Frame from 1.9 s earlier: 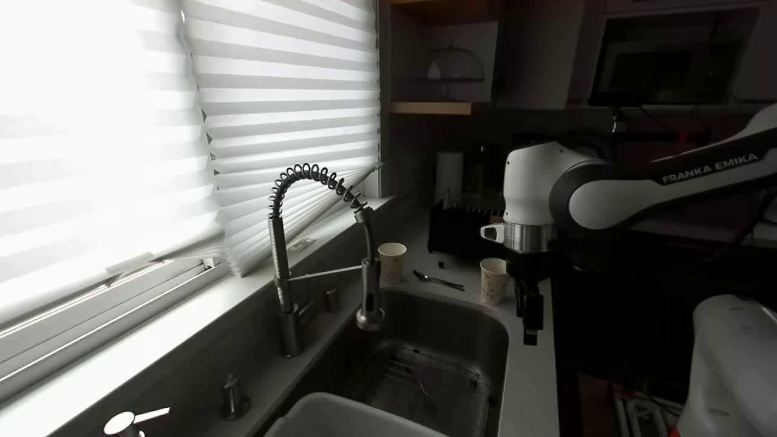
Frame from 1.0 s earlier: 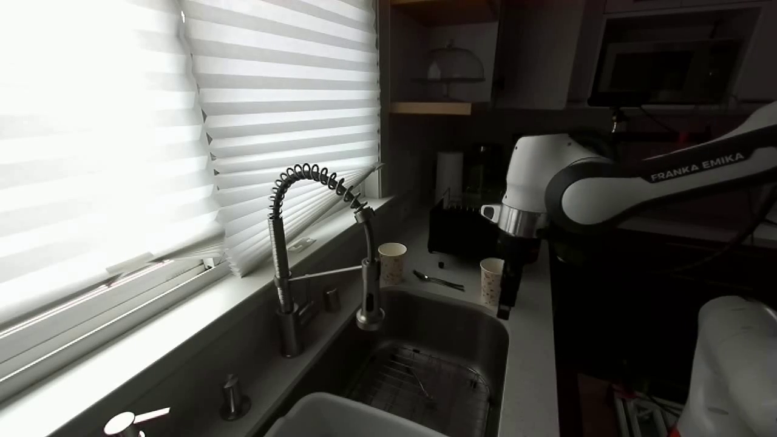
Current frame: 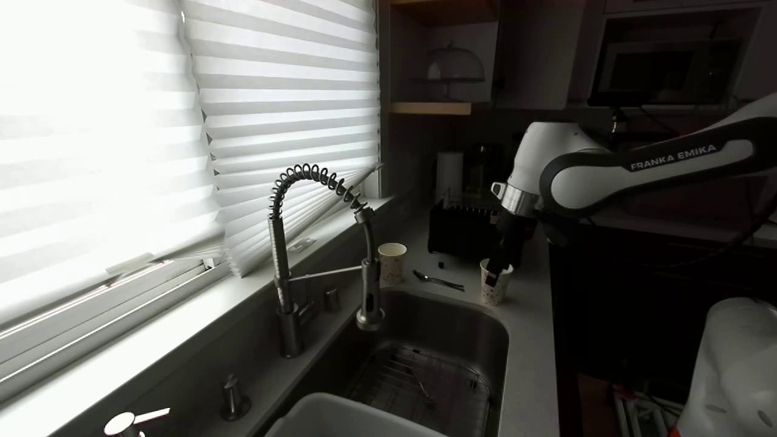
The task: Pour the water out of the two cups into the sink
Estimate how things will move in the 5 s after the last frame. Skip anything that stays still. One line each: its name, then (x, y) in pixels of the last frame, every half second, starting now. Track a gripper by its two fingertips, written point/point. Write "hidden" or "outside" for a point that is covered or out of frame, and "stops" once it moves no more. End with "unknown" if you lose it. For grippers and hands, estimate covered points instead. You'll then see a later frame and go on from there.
patterned paper cup: (494, 280) (494, 280) (494, 280) (494, 280) (494, 280) (494, 280) (493, 282) (478, 269) (456, 248) (449, 234) (442, 222)
gripper: (503, 268)/(491, 284) (529, 254)/(511, 270) (533, 248)/(511, 260) (526, 252)/(503, 261) (522, 261)/(498, 269) (514, 270)/(501, 274) (505, 270)/(504, 270) (490, 258)/(489, 259) (458, 234)/(458, 235) (452, 218)/(451, 220) (449, 206)/(448, 207)

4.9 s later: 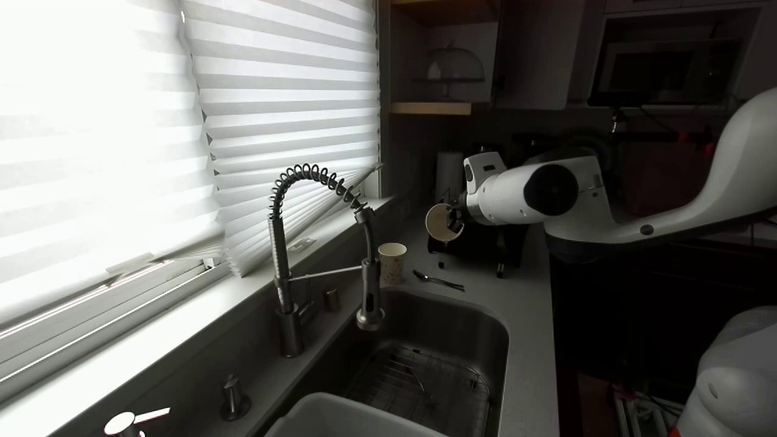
patterned paper cup: (443, 223) (438, 212) (439, 195) (441, 191) (451, 205) (462, 223) (477, 245) (497, 271) (514, 292) (518, 286) (519, 285)
gripper: (450, 208)/(449, 209) (444, 196)/(444, 197) (447, 181)/(446, 182) (450, 176)/(449, 178) (455, 184)/(455, 185) (470, 207)/(469, 208) (480, 230)/(479, 231) (502, 256)/(501, 257) (525, 277)/(524, 277) (531, 273)/(531, 273) (527, 271)/(526, 271)

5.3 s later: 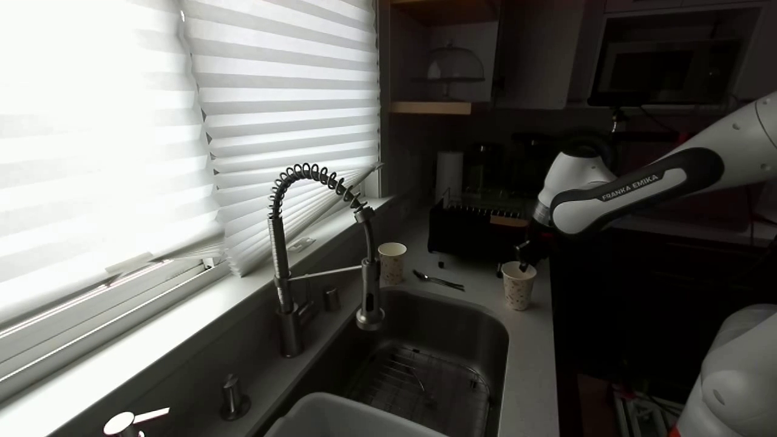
gripper: (529, 269)/(522, 271) (534, 246)/(514, 250) (536, 241)/(511, 246) (508, 222)/(483, 225) (460, 219)/(435, 221) (433, 235)/(408, 235) (420, 245)/(395, 244) (416, 252)/(397, 252) (407, 253)/(402, 253) (401, 252)/(400, 252) (400, 236)/(399, 236)

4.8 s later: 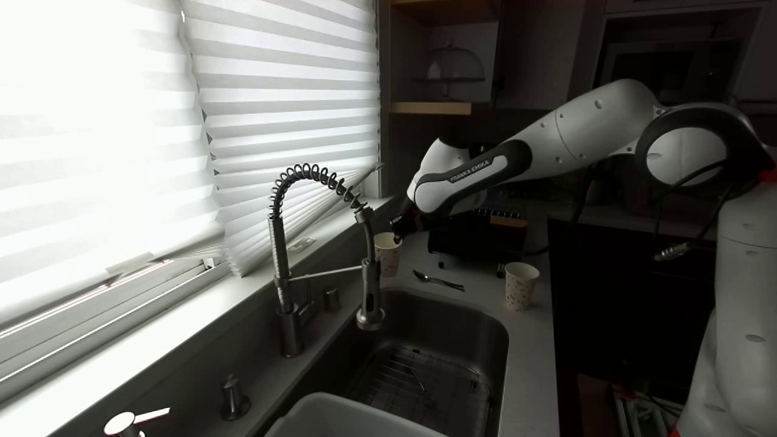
patterned paper cup: (387, 254) (393, 250) (391, 254) (390, 245) (401, 231) (404, 216) (408, 203) (406, 194) (401, 184) (397, 173) (396, 172)
gripper: (397, 242)/(396, 242) (403, 237)/(402, 237) (399, 240)/(399, 240) (395, 231)/(394, 231) (405, 218)/(404, 219) (407, 202)/(406, 203) (409, 187)/(408, 188) (407, 177)/(407, 179) (405, 169)/(405, 170) (401, 158)/(400, 160) (399, 155)/(399, 156)

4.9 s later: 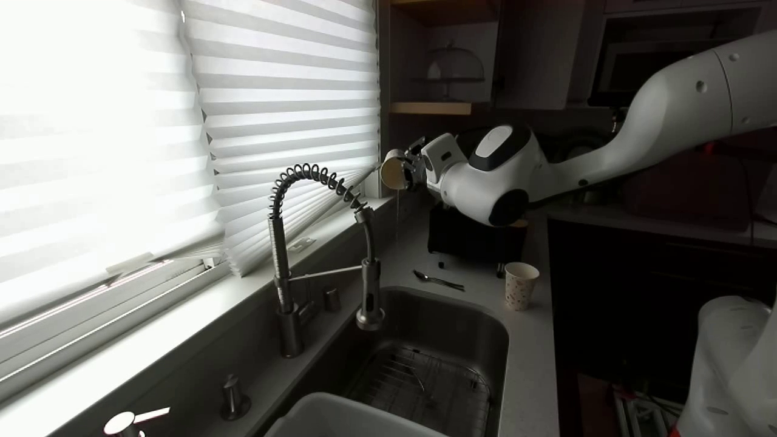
patterned paper cup: (396, 170) (400, 182) (406, 203) (413, 224) (419, 245) (404, 242) (390, 252) (384, 260) stops
gripper: (399, 155)/(399, 156) (405, 166)/(404, 167) (416, 191)/(416, 192) (423, 214)/(423, 215) (428, 231)/(427, 231) (415, 230)/(414, 230) (402, 243)/(401, 243) (398, 248)/(397, 248) (402, 245)/(389, 244) (412, 210)/(386, 207) (436, 196)/(409, 197)

